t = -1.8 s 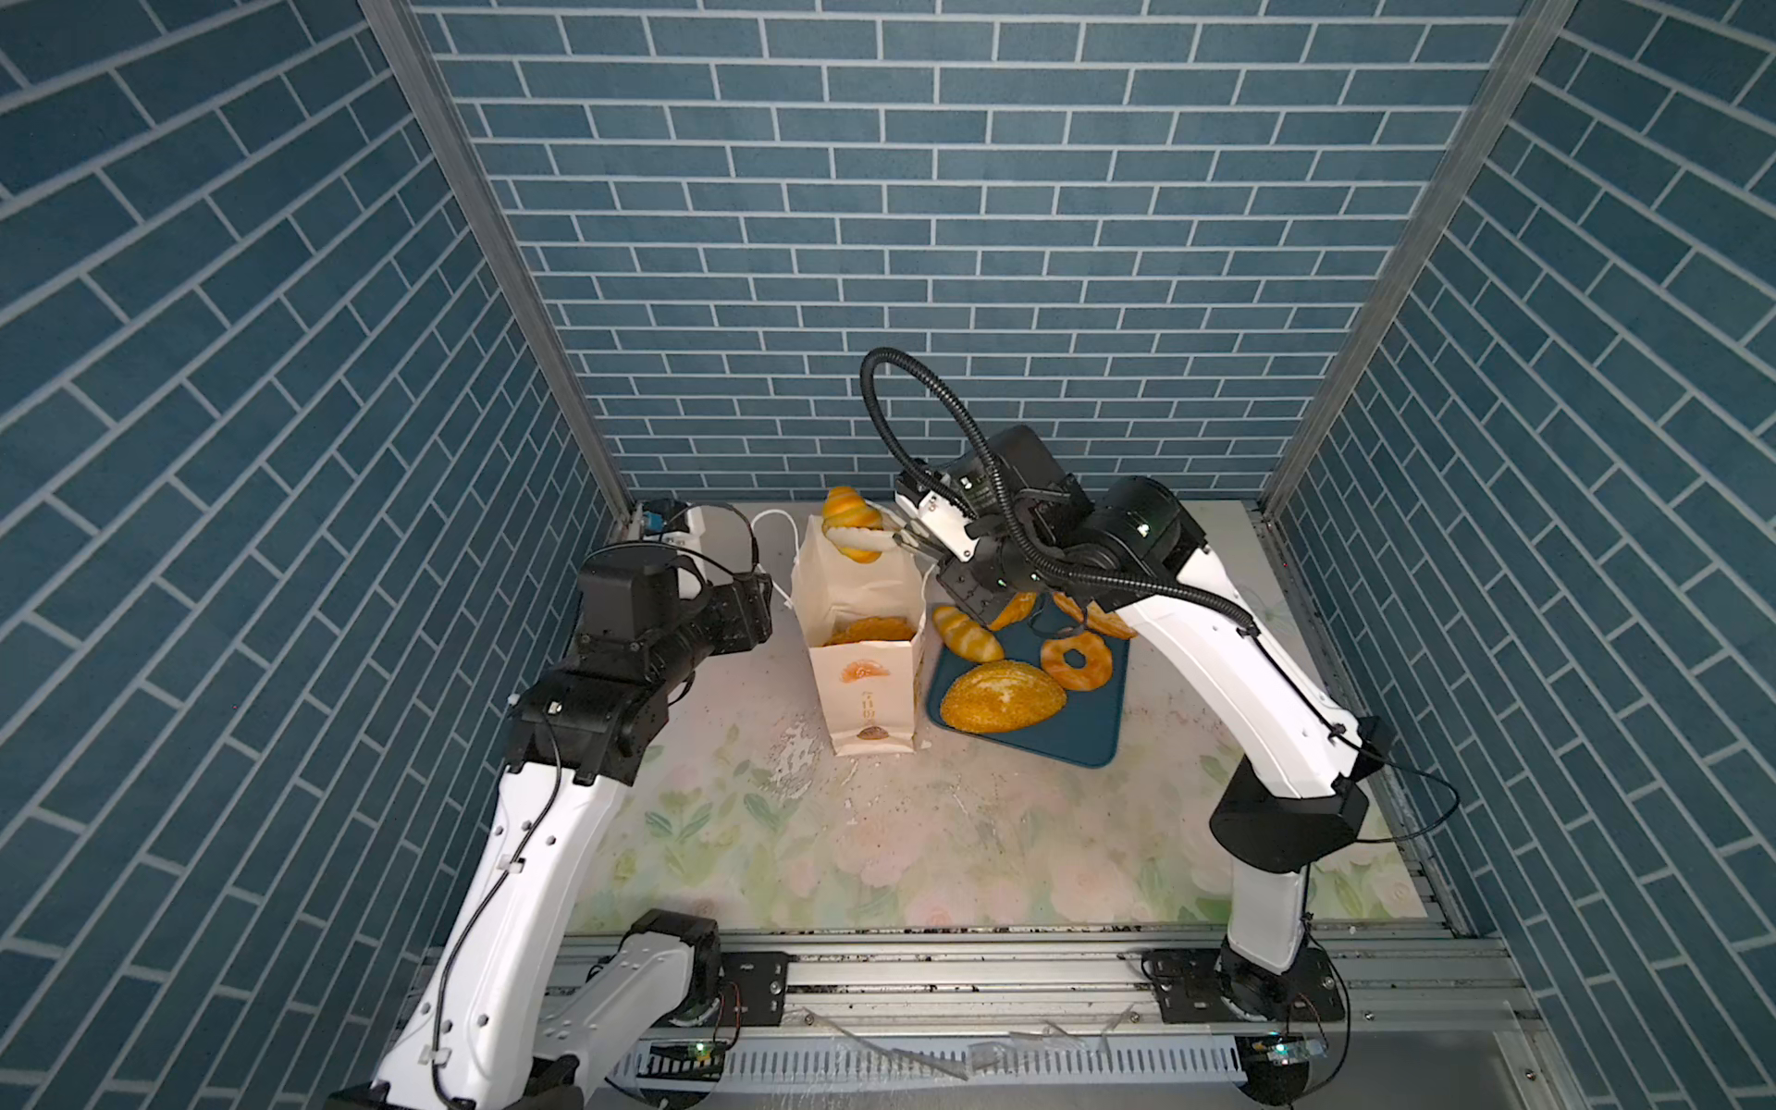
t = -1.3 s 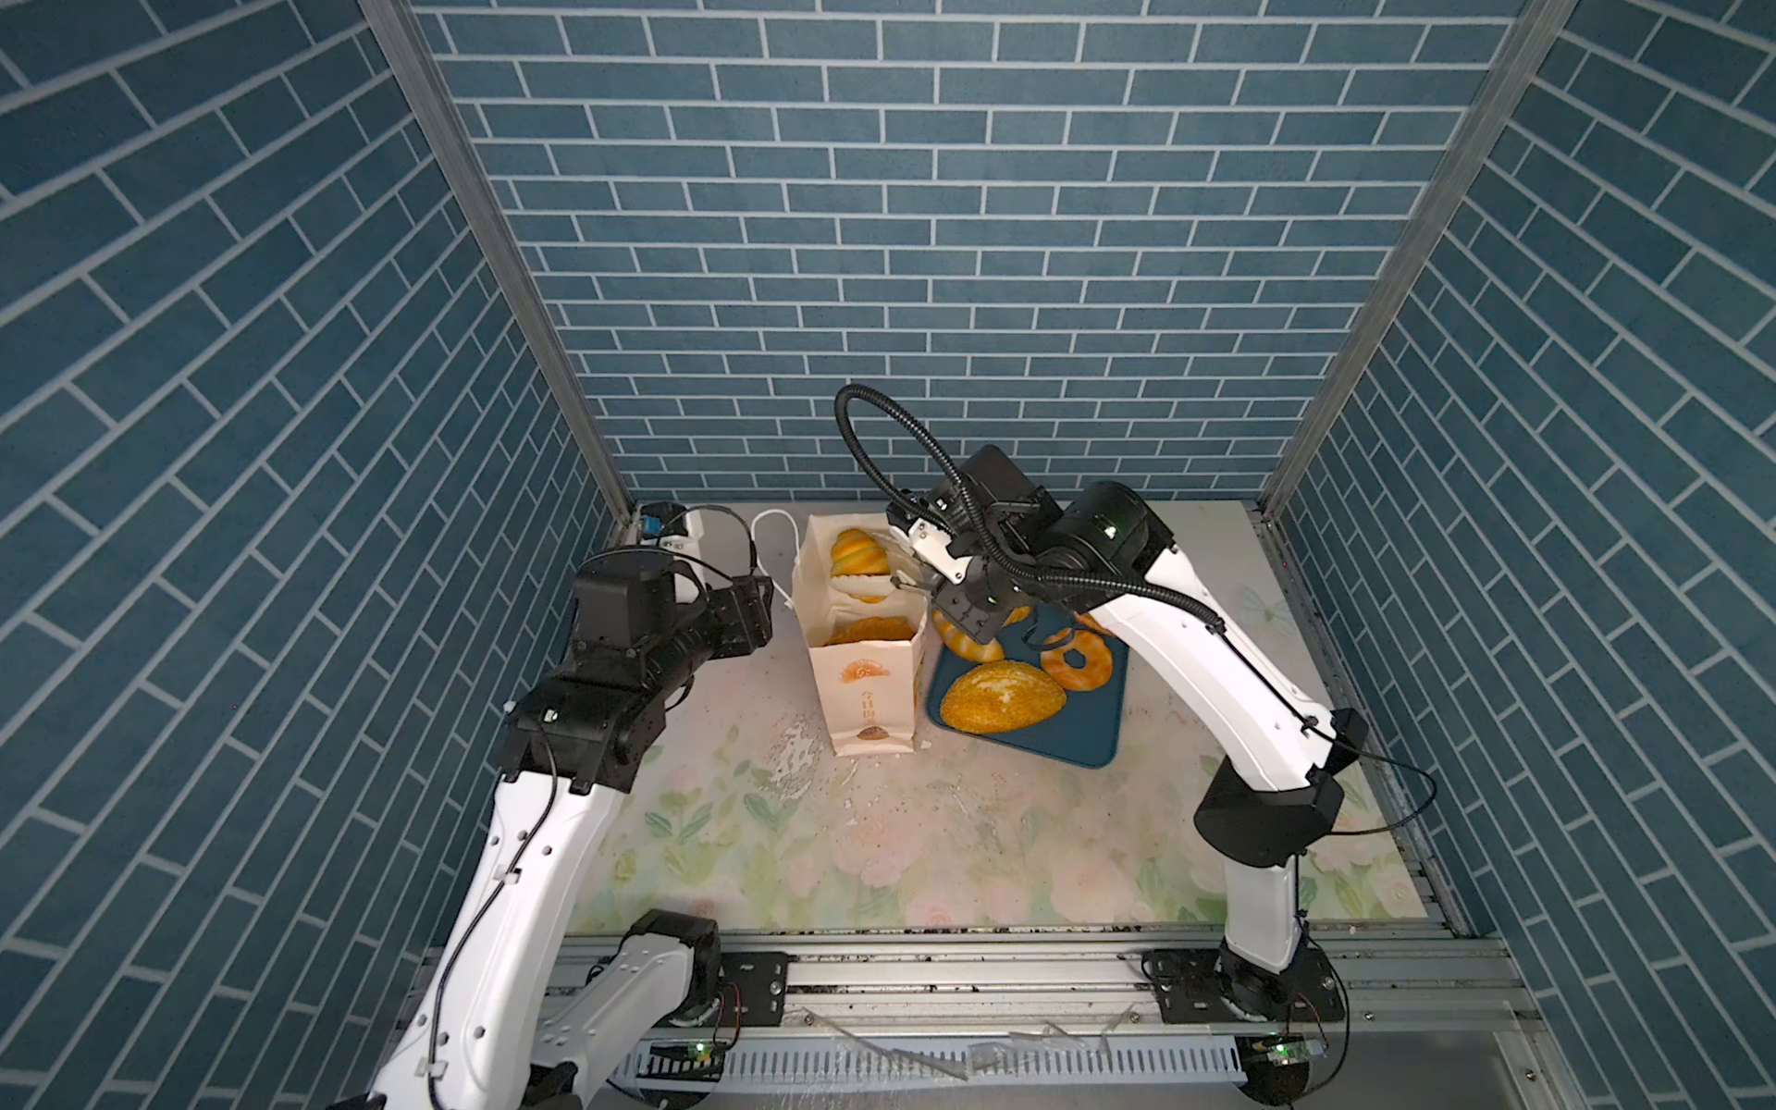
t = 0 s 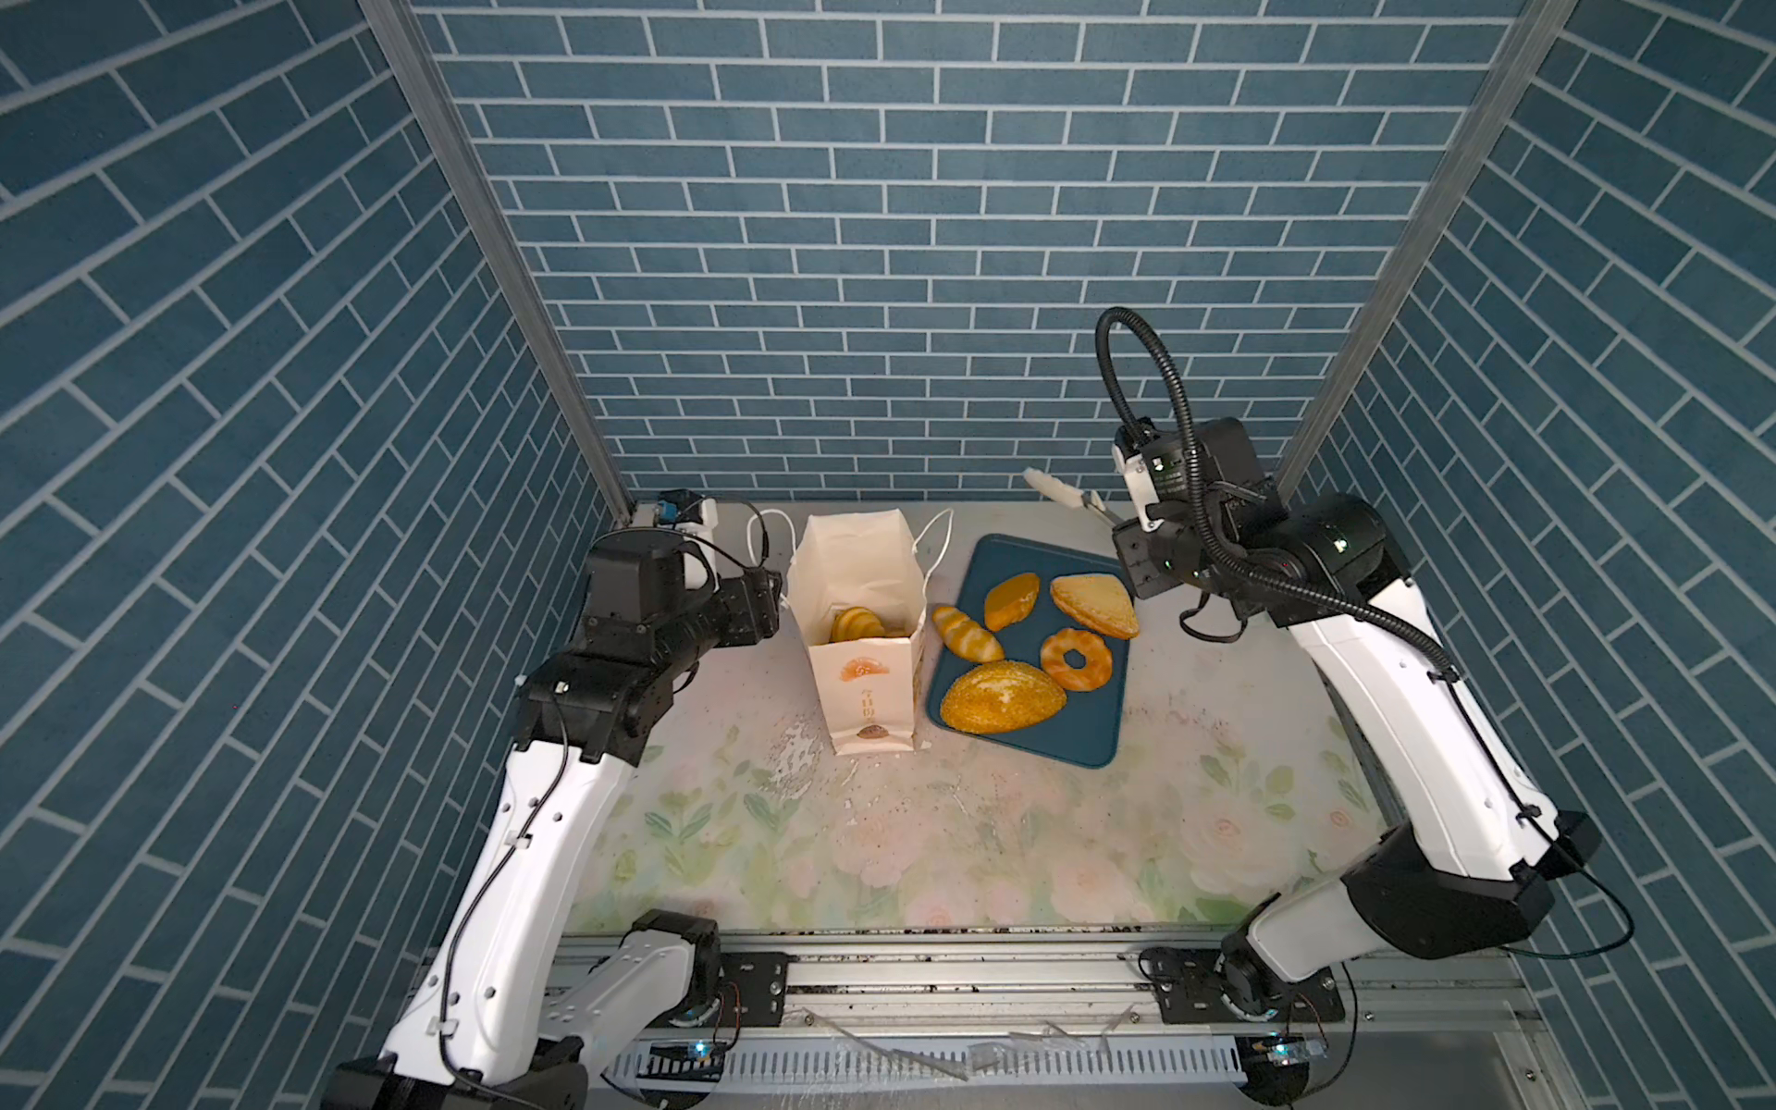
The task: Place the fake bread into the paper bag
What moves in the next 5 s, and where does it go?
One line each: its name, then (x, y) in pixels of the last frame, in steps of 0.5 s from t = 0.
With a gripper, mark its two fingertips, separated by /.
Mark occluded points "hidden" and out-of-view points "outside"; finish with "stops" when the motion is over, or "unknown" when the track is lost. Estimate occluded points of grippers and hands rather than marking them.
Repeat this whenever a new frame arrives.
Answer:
flat oval bread: (1010, 599) (1010, 599) (1010, 599) (1010, 599) (1010, 599) (1007, 599) (1038, 558) (1050, 465) (956, 449) (859, 538) (863, 566)
robot's right gripper: (1123, 543)/(1162, 526) (1096, 608)/(1131, 604) (1046, 616)/(1079, 621) (1028, 620)/(1056, 626) (1025, 624)/(1050, 630) (1027, 632)/(1046, 636) (1061, 605)/(1079, 608) (1117, 546)/(1138, 546) (1008, 526)/(1027, 516) (944, 593)/(960, 577) (940, 622)/(958, 602)

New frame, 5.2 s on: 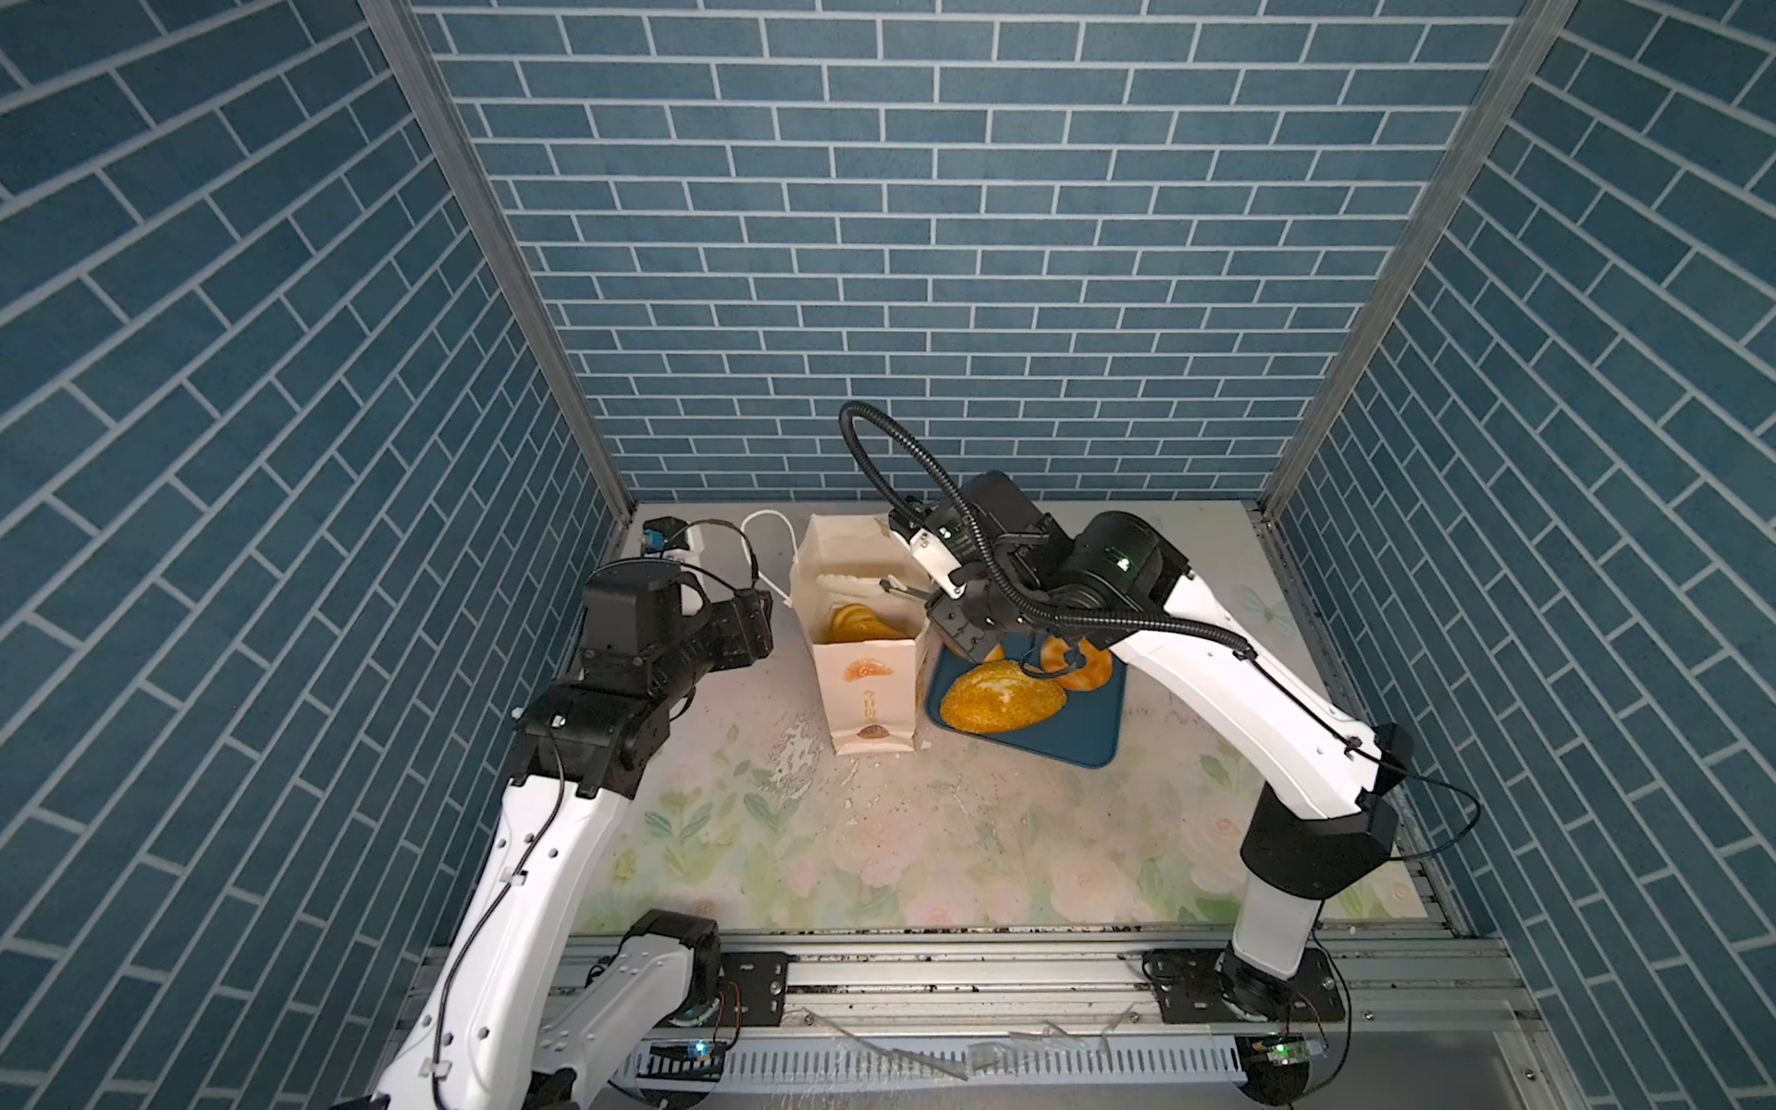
triangular bread: hidden (1093, 602) (1093, 602) (1093, 602) (1093, 600) (1093, 597) (1094, 593) (1096, 588) (1056, 500) (969, 425) (864, 483)
robot's right gripper: (937, 614)/(960, 586) (952, 554)/(981, 527) (1141, 535)/(1180, 522) (1148, 633)/(1181, 625) (1134, 647)/(1167, 640) (1123, 651)/(1151, 645) (1126, 645)/(1149, 640) (1132, 636)/(1154, 632) (1128, 563)/(1151, 557) (1064, 513)/(1087, 500) (954, 583)/(969, 563)

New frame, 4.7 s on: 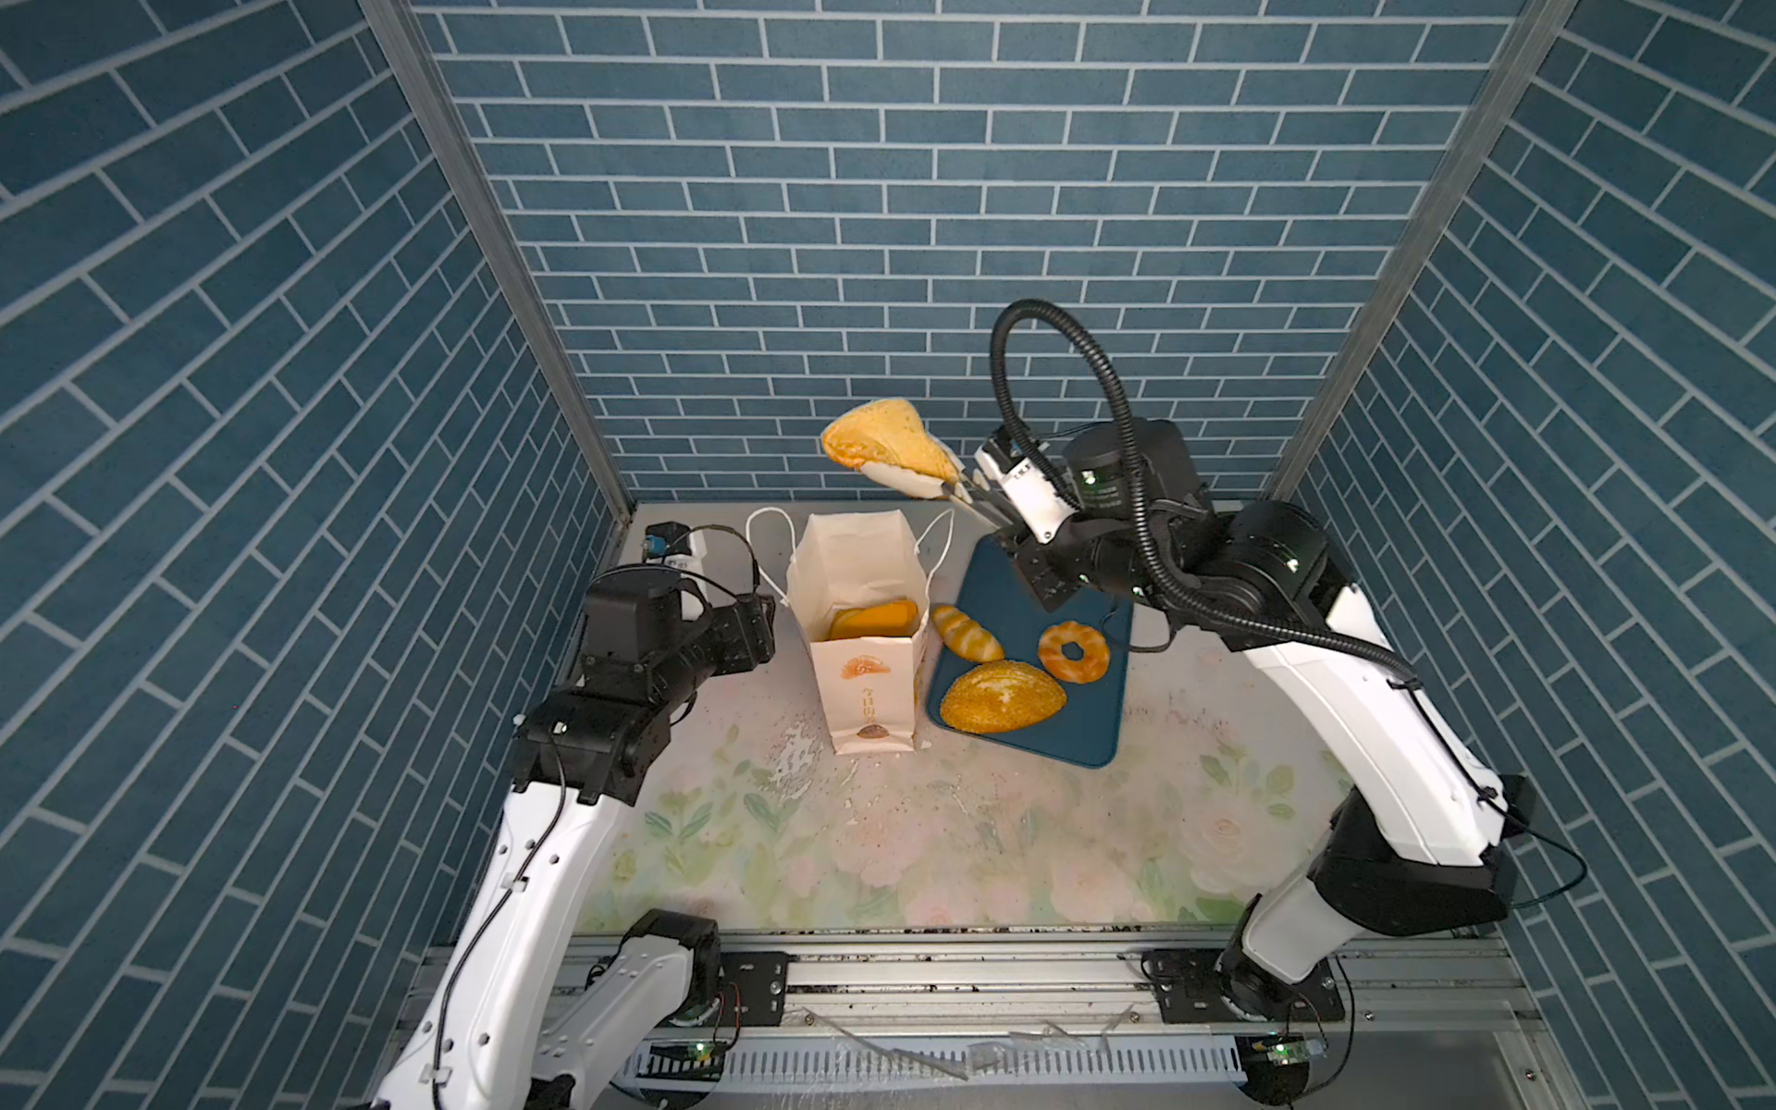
triangular bread: (888, 441) (844, 519) (850, 554) (852, 577) (846, 616) hidden hidden hidden hidden hidden hidden
striped croissant roll: (966, 633) (966, 633) (966, 633) (966, 633) (966, 633) (966, 633) (966, 633) (966, 633) (966, 631) (970, 630) (989, 596)
robot's right gripper: (998, 537)/(1018, 520) (954, 587)/(969, 566) (955, 611)/(969, 590) (952, 614)/(973, 584) (954, 582)/(978, 551) (1095, 543)/(1128, 520) (1078, 618)/(1105, 602) (1037, 652)/(1061, 637) (1026, 653)/(1046, 641) stops

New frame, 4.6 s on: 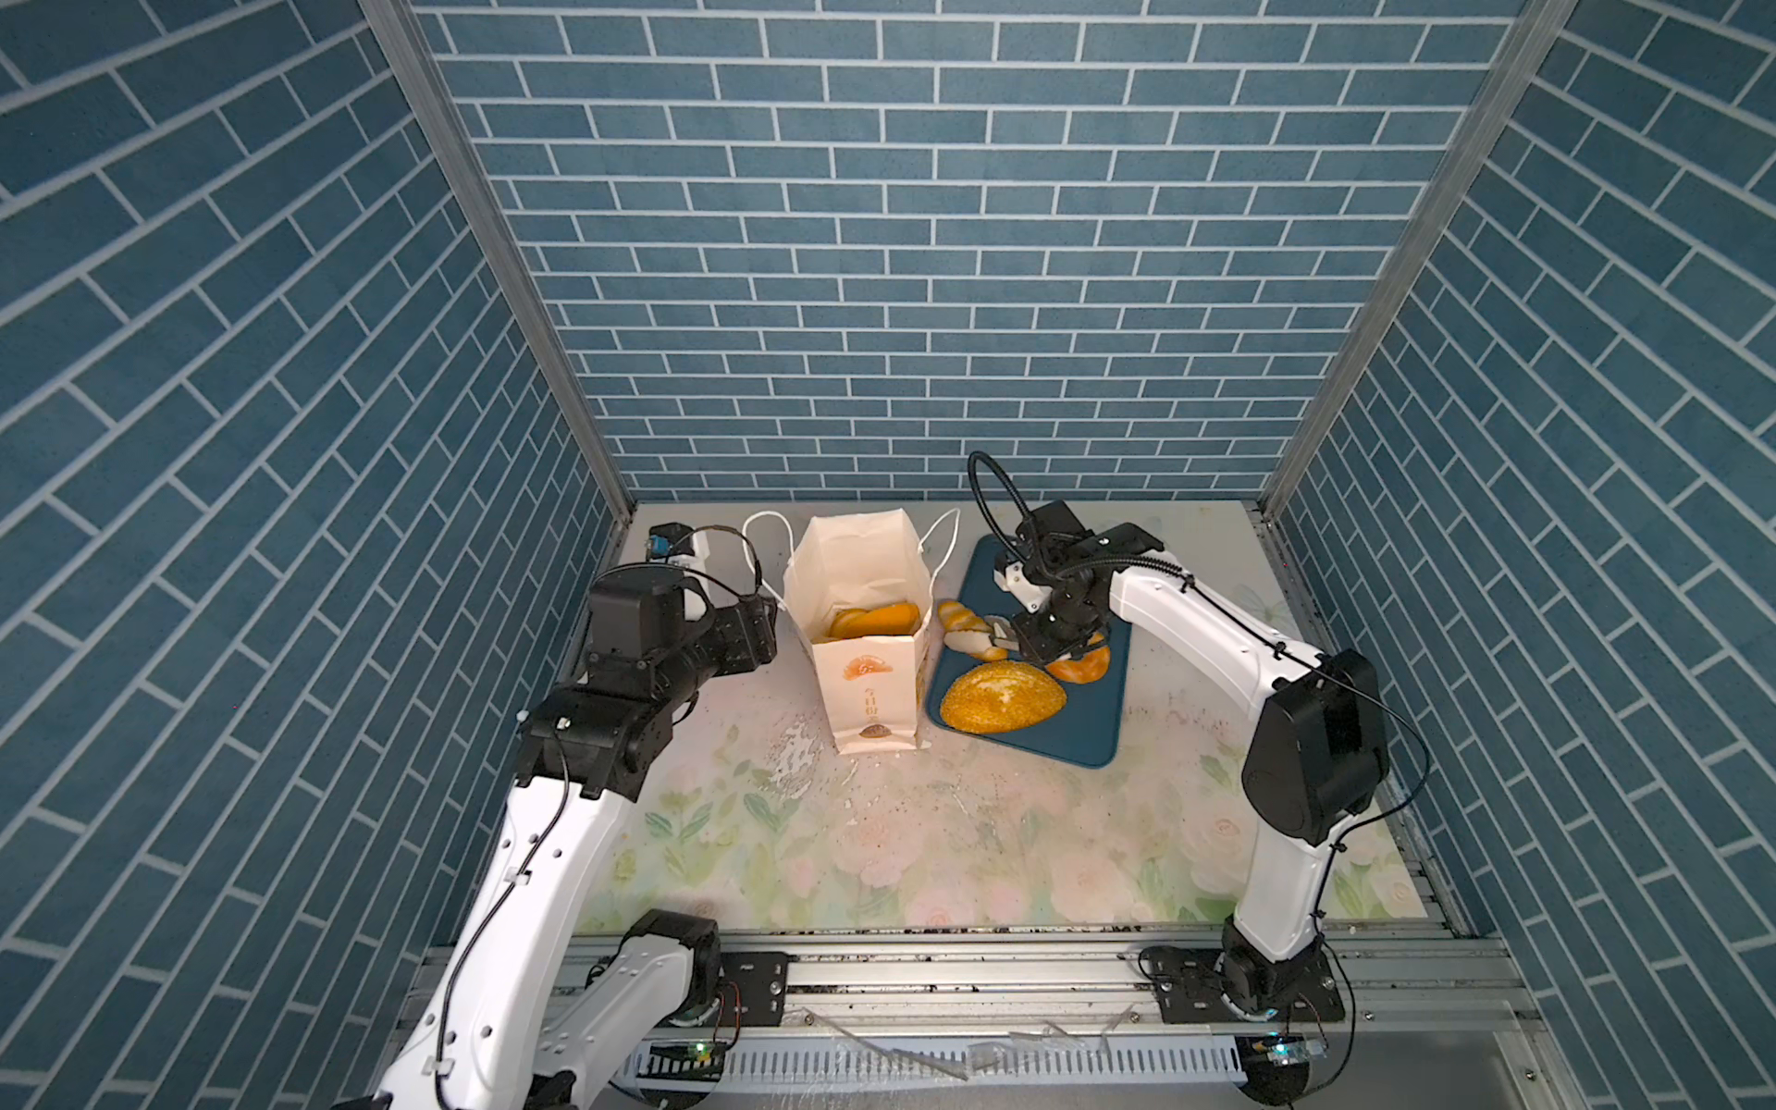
striped croissant roll: (971, 630) (996, 584) (1020, 537) (1032, 446) (913, 464) (856, 517) (858, 584) (864, 615) stops
robot's right gripper: (1024, 657)/(1042, 645) (1032, 643)/(1047, 634) (1059, 611)/(1075, 603) (1092, 522)/(1112, 514) (995, 509)/(1014, 494) (950, 584)/(964, 566) (946, 615)/(962, 591) (943, 601)/(965, 571) (1009, 526)/(1039, 498) (1129, 563)/(1162, 549) (1146, 645)/(1177, 637)

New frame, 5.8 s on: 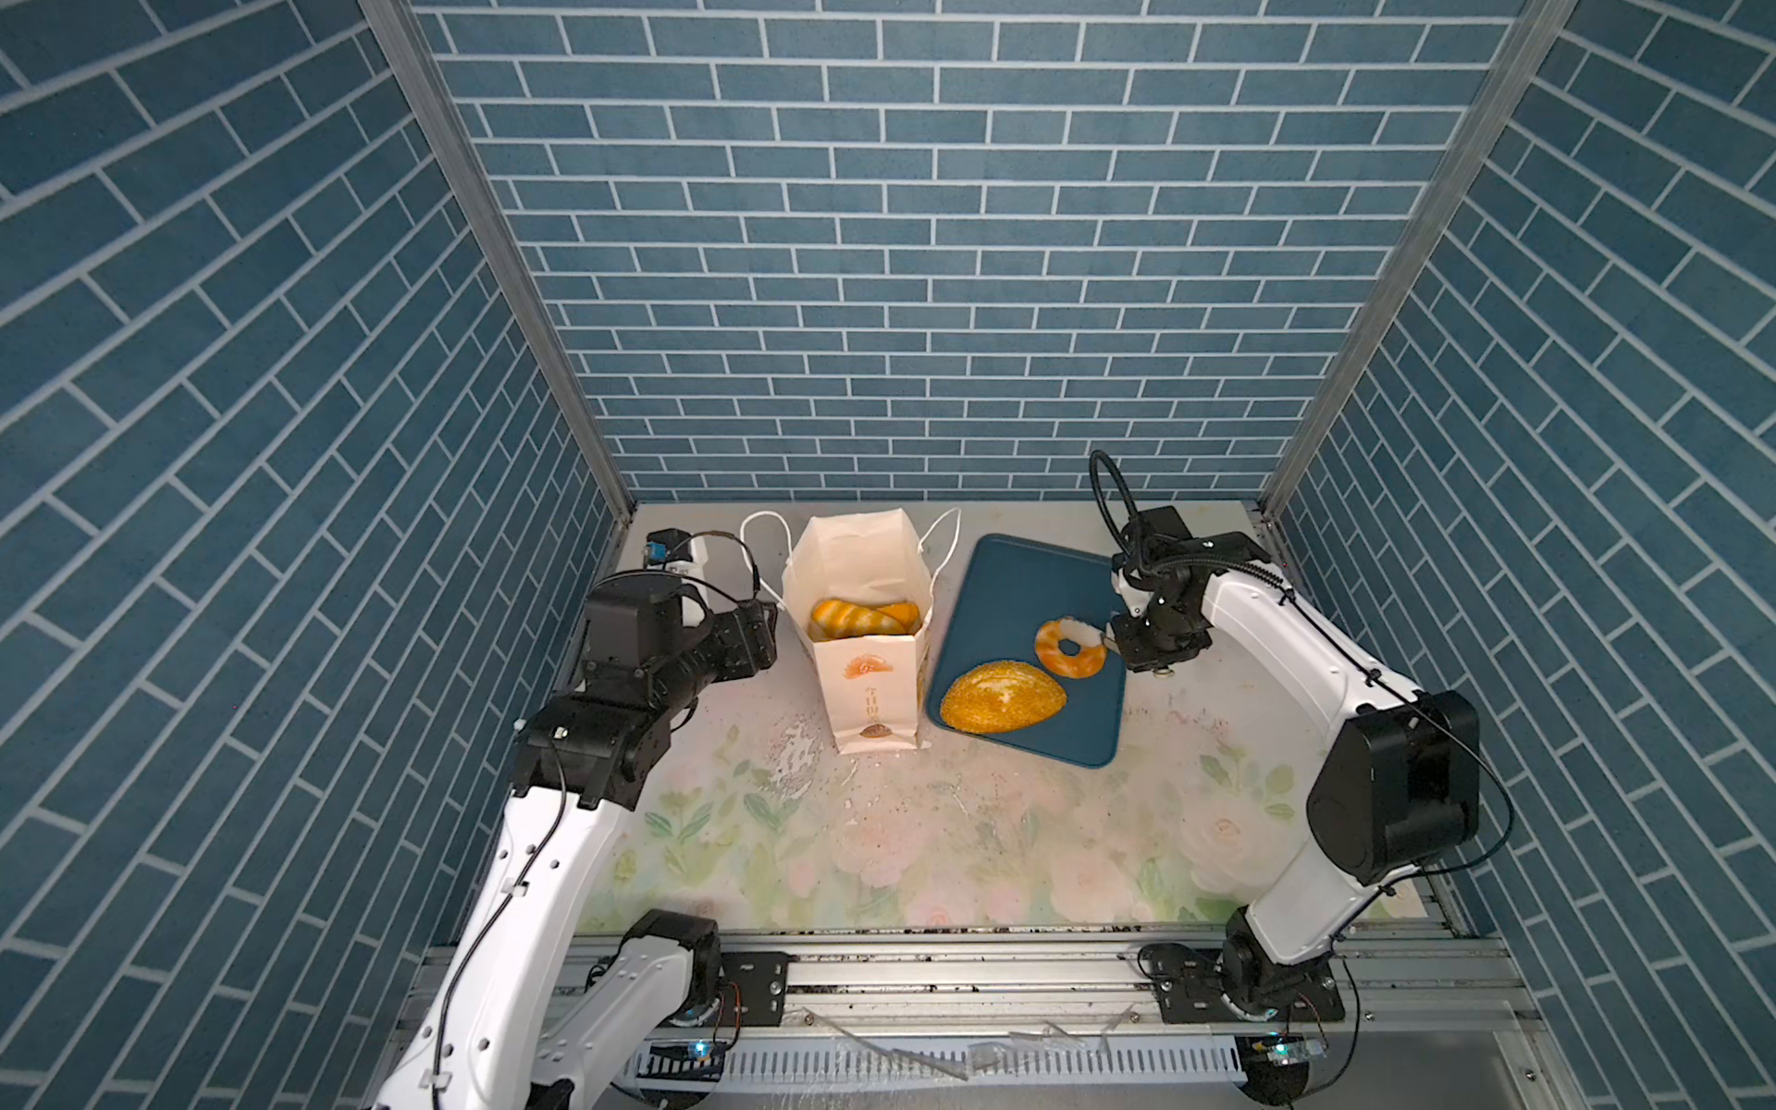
ring-shaped bread: (1068, 647) (1071, 649) (1071, 649) (1073, 647) (1077, 638) (1072, 569) (1053, 537) (1039, 511) (987, 498) (893, 551) (843, 580)
robot's right gripper: (1129, 664)/(1154, 658) (1132, 659)/(1157, 653) (1132, 665)/(1155, 660) (1130, 670)/(1149, 665) (1135, 662)/(1152, 658) (1144, 621)/(1162, 617) (1133, 587)/(1151, 583) (1138, 588)/(1156, 582) (1103, 528)/(1122, 518) (971, 582)/(984, 565) (970, 601)/(982, 584)

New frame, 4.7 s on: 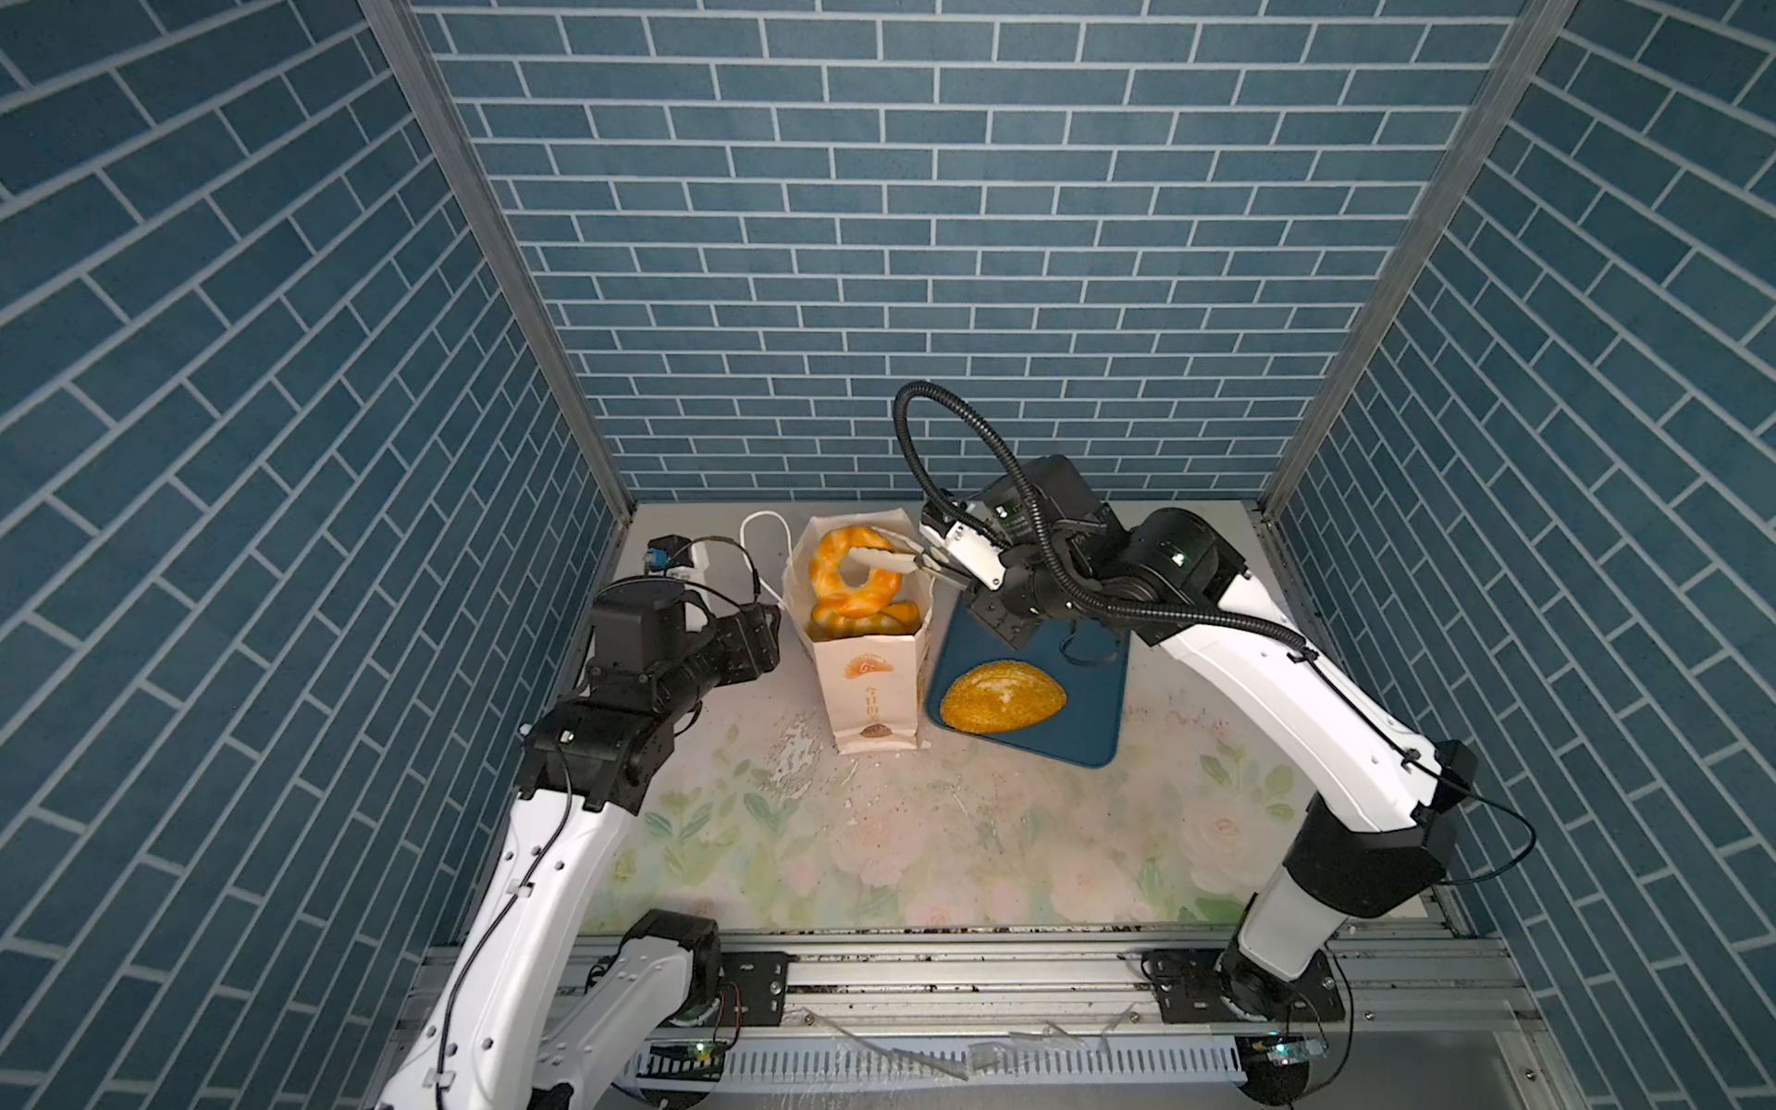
large oval loaf: (1002, 697) (1002, 697) (1002, 697) (1002, 697) (1002, 697) (1002, 697) (1002, 688) (1015, 668) stops
robot's right gripper: (970, 596)/(982, 579) (968, 604)/(985, 579) (995, 565)/(1017, 538) (1146, 625)/(1174, 605) (1112, 710)/(1133, 690) (1094, 721)/(1114, 698) (1082, 721)/(1103, 697) (1070, 695)/(1095, 680) (1077, 698)/(1102, 679) (1079, 699)/(1107, 677) (1072, 706)/(1092, 691)

